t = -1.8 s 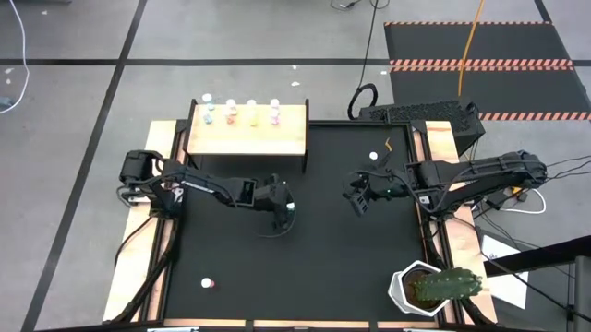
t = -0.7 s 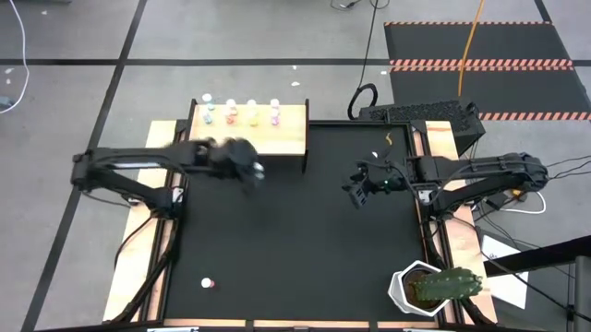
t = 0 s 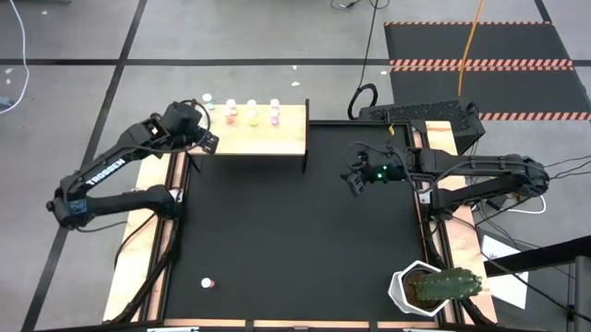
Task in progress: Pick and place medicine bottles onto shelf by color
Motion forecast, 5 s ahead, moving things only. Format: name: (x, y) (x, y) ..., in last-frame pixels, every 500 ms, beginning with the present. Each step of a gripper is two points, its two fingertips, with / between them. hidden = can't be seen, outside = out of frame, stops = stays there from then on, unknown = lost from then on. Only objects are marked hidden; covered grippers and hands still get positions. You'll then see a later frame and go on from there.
left gripper: (205, 127)/(201, 118) (207, 126)/(202, 117) (208, 125)/(203, 116) (210, 125)/(204, 114) (218, 179)/(217, 168) (221, 231)/(226, 218) (206, 273)/(214, 250) (199, 293)/(206, 266) stops
right gripper: (340, 176)/(348, 167) (340, 176)/(348, 167) (339, 176)/(348, 166) (339, 175)/(348, 166) (338, 180)/(347, 170) (338, 185)/(346, 174) (337, 189)/(346, 177) (337, 190)/(345, 178) (336, 189)/(344, 177) (336, 189)/(344, 177) (348, 184)/(353, 172)

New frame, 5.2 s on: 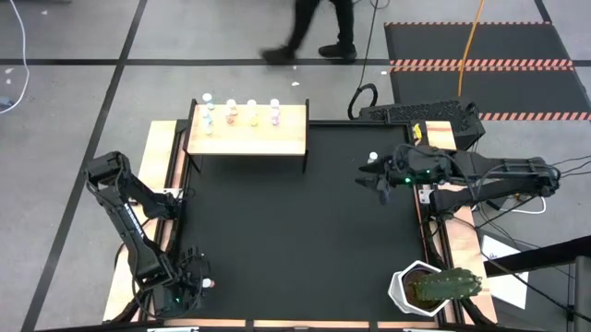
pink medicine bottle: (208, 283) (208, 283) (211, 284) (222, 269) (229, 230) (229, 160) (228, 113) (229, 115) (229, 117) (228, 122) (227, 126)
left gripper: (202, 294)/(209, 267) (204, 291)/(209, 272) (207, 288)/(211, 278) (217, 273)/(222, 263) (224, 234)/(229, 224) (226, 165)/(228, 155) (225, 117)/(230, 109) (225, 120)/(231, 111) (226, 122)/(232, 113) (227, 119)/(236, 108) (228, 117)/(239, 103)
right gripper: (356, 181)/(359, 168) (354, 180)/(358, 168) (354, 180)/(358, 168) (354, 180)/(358, 168) (354, 176)/(359, 164) (355, 167)/(361, 155) (356, 156)/(364, 146) stops

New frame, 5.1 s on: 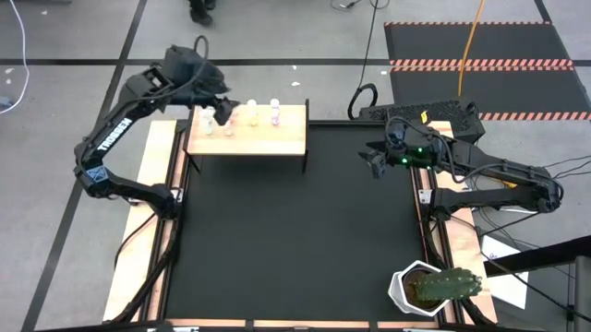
left gripper: (228, 116)/(240, 102) (288, 129)/(297, 113) (348, 141)/(354, 125) (356, 150)/(362, 132) (363, 160)/(370, 140) (370, 169)/(378, 148) (374, 163)/(377, 154) (352, 145)/(355, 135) (328, 122)/(334, 111) (325, 121)/(332, 110) (323, 120)/(329, 109)
right gripper: (357, 153)/(366, 144) (368, 144)/(376, 135) (378, 135)/(387, 126) (376, 134)/(386, 126) (375, 134)/(384, 126) (373, 134)/(383, 126) (380, 138)/(390, 131) (368, 163)/(374, 152) stops

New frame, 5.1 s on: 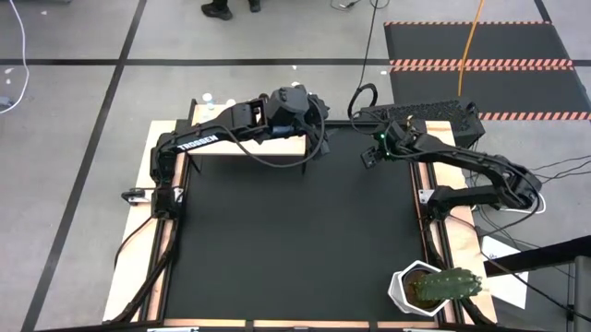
yellow medicine bottle: hidden hidden hidden hidden (334, 152) (322, 176) (322, 177) (324, 179) (327, 176) (330, 154) (303, 126)
left gripper: (322, 120)/(329, 109) (321, 119)/(328, 108) (310, 119)/(308, 102) (302, 124)/(294, 103) (308, 150)/(310, 132) (314, 183)/(326, 171) (315, 185)/(326, 175) (318, 186)/(327, 178) (322, 182)/(330, 174) (325, 161)/(332, 152) (302, 131)/(304, 122)
right gripper: (368, 162)/(374, 153) (368, 162)/(373, 154) (364, 160)/(370, 151) (353, 153)/(358, 143) (337, 157)/(339, 146) (326, 179)/(326, 169) (326, 180)/(326, 170) (328, 182)/(328, 170) (334, 177)/(333, 160) (355, 156)/(355, 131) (362, 154)/(369, 136)

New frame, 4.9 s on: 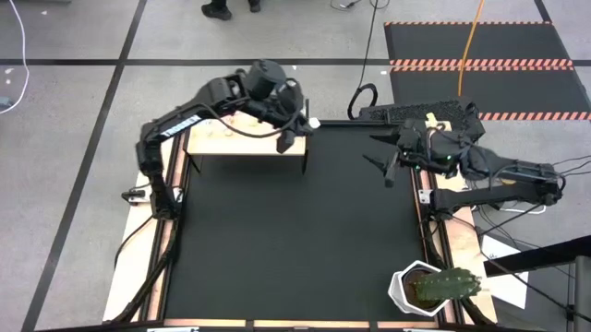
yellow medicine bottle: (311, 125) (272, 127) (254, 130) (249, 129) hidden hidden (248, 132) stops
blue medicine bottle: hidden (207, 115) (207, 115) (207, 115) (199, 101) (199, 101) (199, 101) (199, 101) hidden (199, 101) (199, 101)
left gripper: (307, 132)/(312, 123) (280, 125)/(273, 120) (267, 123)/(255, 120) (260, 121)/(249, 118) (254, 129)/(243, 128) (256, 129)/(245, 128) (260, 132)/(246, 123) (233, 112)/(214, 104) (212, 109)/(200, 101) (203, 106)/(194, 100) (201, 105)/(192, 101)
right gripper: (363, 155)/(369, 136) (359, 152)/(368, 133) (358, 148)/(369, 129) (358, 146)/(369, 127) (359, 142)/(370, 126) (359, 142)/(370, 126) (358, 142)/(370, 126) stops

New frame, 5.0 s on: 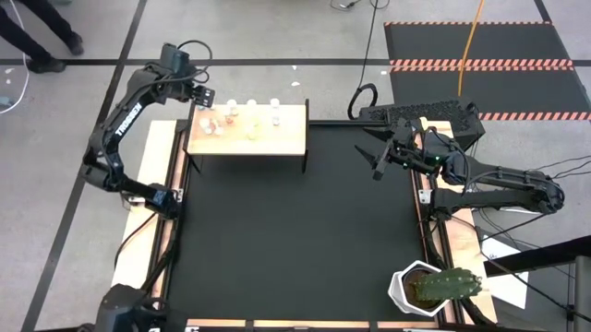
left gripper: (201, 105)/(192, 101) (202, 106)/(193, 101) (203, 104)/(194, 100) (204, 107)/(195, 102) (204, 108)/(196, 103) (204, 110)/(198, 104) (203, 113)/(199, 105) (204, 114)/(200, 106) (204, 115)/(201, 106) (205, 116)/(202, 108) (207, 120)/(203, 111)

